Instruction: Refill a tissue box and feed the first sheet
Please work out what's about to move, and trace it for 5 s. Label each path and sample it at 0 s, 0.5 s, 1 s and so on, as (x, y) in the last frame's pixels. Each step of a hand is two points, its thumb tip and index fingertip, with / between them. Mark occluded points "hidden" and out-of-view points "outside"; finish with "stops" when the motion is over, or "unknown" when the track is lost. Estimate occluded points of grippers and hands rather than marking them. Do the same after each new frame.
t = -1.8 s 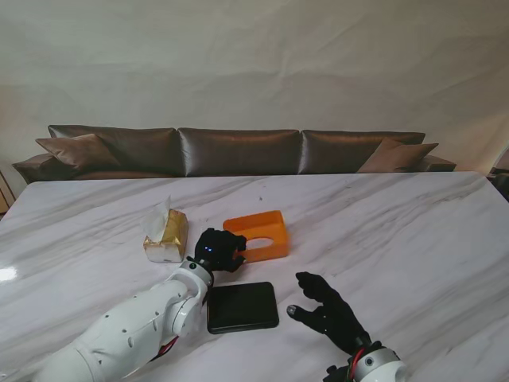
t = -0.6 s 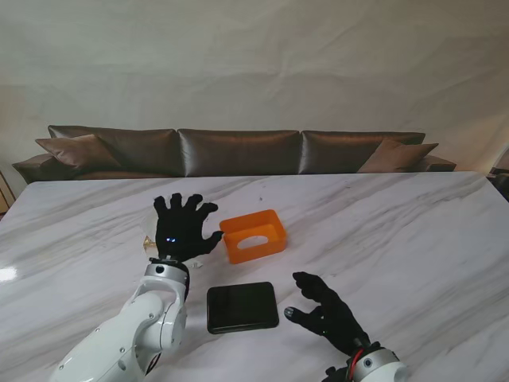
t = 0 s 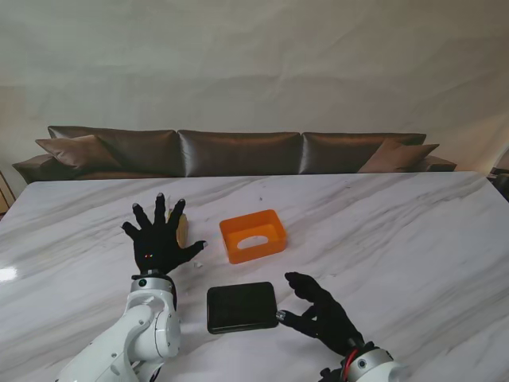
gold tissue pack: (166, 236) (166, 236) (167, 236) (157, 236) (146, 236) (148, 221) (184, 217) (224, 226) (246, 236) (259, 243) (264, 245)
left robot hand: (206, 244)/(183, 201) (202, 248)/(184, 208) (197, 259)/(188, 226) (177, 258)/(174, 231) (167, 255)/(165, 234) (164, 245)/(165, 221) (192, 235)/(195, 218) (224, 240)/(222, 222) (239, 250)/(236, 231) (250, 259)/(246, 241) (251, 260)/(246, 243)
right robot hand: (278, 315)/(285, 275) (279, 314)/(287, 275) (278, 314)/(286, 275) (278, 313)/(286, 275) (281, 316)/(289, 275) (280, 315)/(288, 270) (273, 310)/(283, 257) (275, 300)/(287, 250) (273, 285)/(288, 242) (266, 274)/(289, 233) (273, 291)/(291, 237)

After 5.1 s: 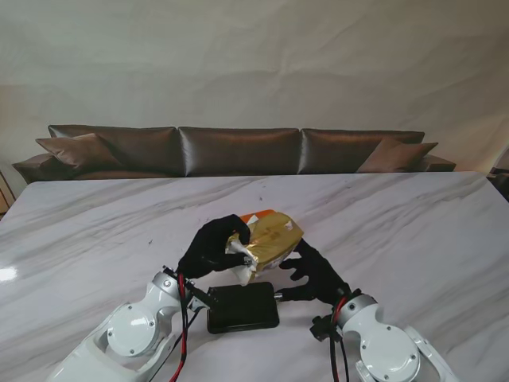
gold tissue pack: (265, 245) (266, 253) (269, 256) (266, 254) (253, 247) (252, 244) (253, 234) (255, 231) (257, 220) stops
left robot hand: (251, 260)/(245, 243) (251, 260)/(244, 244) (248, 257)/(249, 241) (240, 251)/(246, 234) (223, 245)/(228, 226) (212, 250)/(211, 227) (212, 257)/(205, 231) (211, 270)/(201, 241) (210, 274)/(199, 245) stops
right robot hand: (275, 295)/(292, 238) (269, 281)/(293, 241) (265, 274)/(291, 243) (258, 266)/(285, 240) (248, 254)/(274, 230) (247, 248)/(274, 226) (248, 237)/(274, 216) (250, 234)/(274, 212) (251, 223)/(275, 202) stops

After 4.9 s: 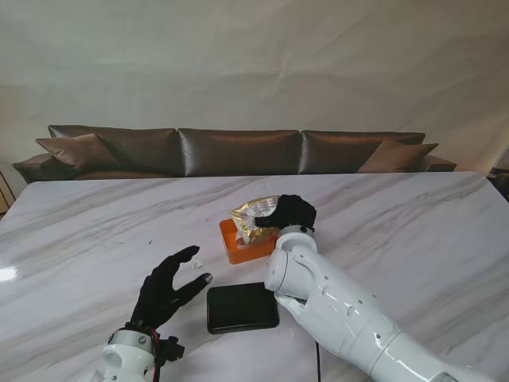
gold tissue pack: (259, 219) (257, 220) (254, 219) (256, 223) (254, 225) (255, 228) stops
left robot hand: (211, 277)/(199, 248) (211, 278)/(199, 250) (212, 279)/(200, 250) (212, 275)/(201, 248) (210, 278)/(199, 249) (208, 273)/(198, 245) (207, 269)/(197, 240) (192, 264)/(197, 240) (207, 273)/(216, 251) (218, 271)/(220, 251) (226, 263)/(224, 247)
right robot hand: (254, 221)/(275, 201) (251, 222)/(272, 203) (251, 223)/(272, 203) (254, 225)/(276, 205) (253, 228)/(277, 208) (259, 226)/(285, 204) (265, 223)/(293, 201) (285, 240)/(304, 218) (292, 272)/(306, 247) (293, 281)/(307, 254) (291, 282)/(304, 257)

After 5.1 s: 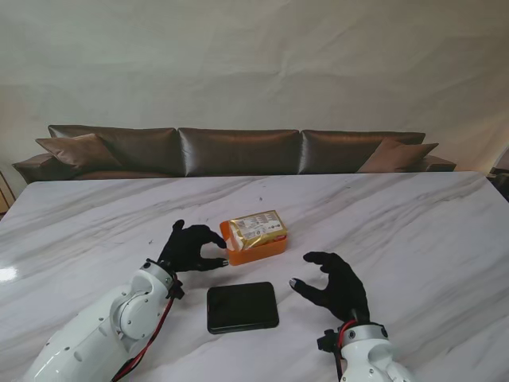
orange tissue box cover: (254, 239) (254, 239) (254, 239) (252, 241) (250, 242) (249, 241) (248, 241) (249, 241) (249, 240) (244, 240) (236, 240)
gold tissue pack: (257, 231) (257, 231) (257, 231) (256, 233) (255, 234) (254, 233) (253, 233) (253, 233) (253, 232) (248, 230) (240, 228)
left robot hand: (227, 262)/(225, 247) (231, 258)/(230, 242) (233, 259)/(231, 244) (231, 261)/(231, 246) (227, 262)/(231, 247) (218, 259)/(230, 248) (219, 258)/(228, 245) (221, 258)/(230, 247) (221, 262)/(231, 253) (220, 269)/(230, 255) (220, 269)/(228, 254)

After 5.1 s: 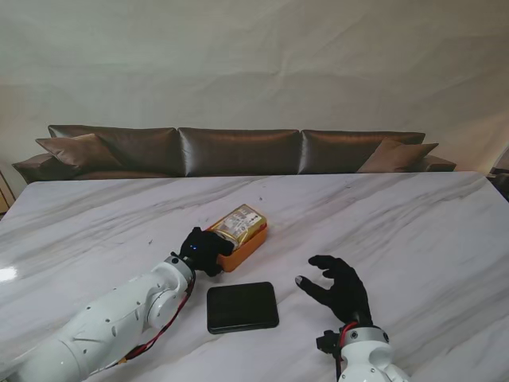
orange tissue box cover: (235, 240) (222, 225) (223, 213) (242, 212) (262, 215) (272, 224) (275, 230) (275, 235) (271, 238) (270, 237) (267, 235)
gold tissue pack: (239, 228) (221, 213) (220, 202) (238, 203) (257, 208) (268, 217) (271, 221) (271, 225) (267, 227) (266, 227) (262, 225)
left robot hand: (220, 269)/(227, 254) (218, 251)/(224, 226) (224, 240)/(222, 208) (243, 240)/(235, 203) (260, 246)/(251, 206) (269, 255)/(261, 213) (271, 260)/(263, 218) (271, 264)/(263, 222) (267, 268)/(258, 225) (267, 267)/(257, 225) (264, 264)/(254, 222)
right robot hand: (297, 279)/(309, 260) (293, 279)/(306, 259) (273, 288)/(288, 266) (256, 288)/(276, 275) (253, 281)/(276, 289) (256, 268)/(278, 282) (264, 258)/(282, 275) (270, 255)/(286, 271) (280, 250)/(295, 267) (274, 257)/(293, 271) (264, 284)/(278, 271)

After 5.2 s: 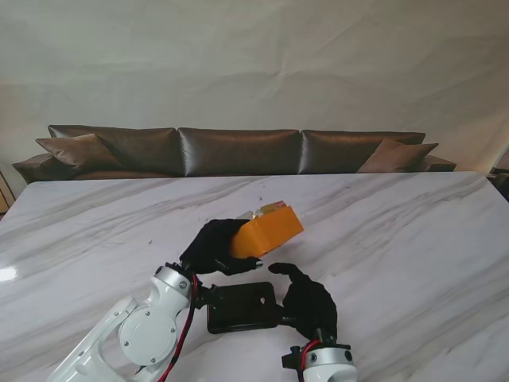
orange tissue box cover: (265, 233) (266, 235) (268, 237) (270, 243) (272, 245) (272, 244) (271, 243) (270, 242) (271, 245) (272, 248) (274, 249)
gold tissue pack: (259, 224) (261, 226) (263, 228) (266, 235) (268, 239) (268, 238) (267, 236) (265, 235) (266, 237) (268, 240) (270, 241)
left robot hand: (262, 263)/(251, 221) (263, 265)/(253, 223) (265, 267)/(254, 225) (267, 271)/(257, 228) (269, 274)/(259, 230) (269, 274)/(258, 230) (268, 274)/(256, 230) (268, 273)/(254, 230) (269, 276)/(256, 232) (269, 278)/(258, 235) (270, 279)/(259, 236)
right robot hand: (262, 300)/(269, 268) (261, 299)/(270, 259) (261, 297)/(273, 252) (261, 291)/(270, 260) (259, 288)/(267, 265) (264, 286)/(275, 267) (266, 290)/(278, 266) (262, 297)/(273, 259) (257, 297)/(272, 263) (265, 291)/(270, 268) (280, 288)/(272, 270)

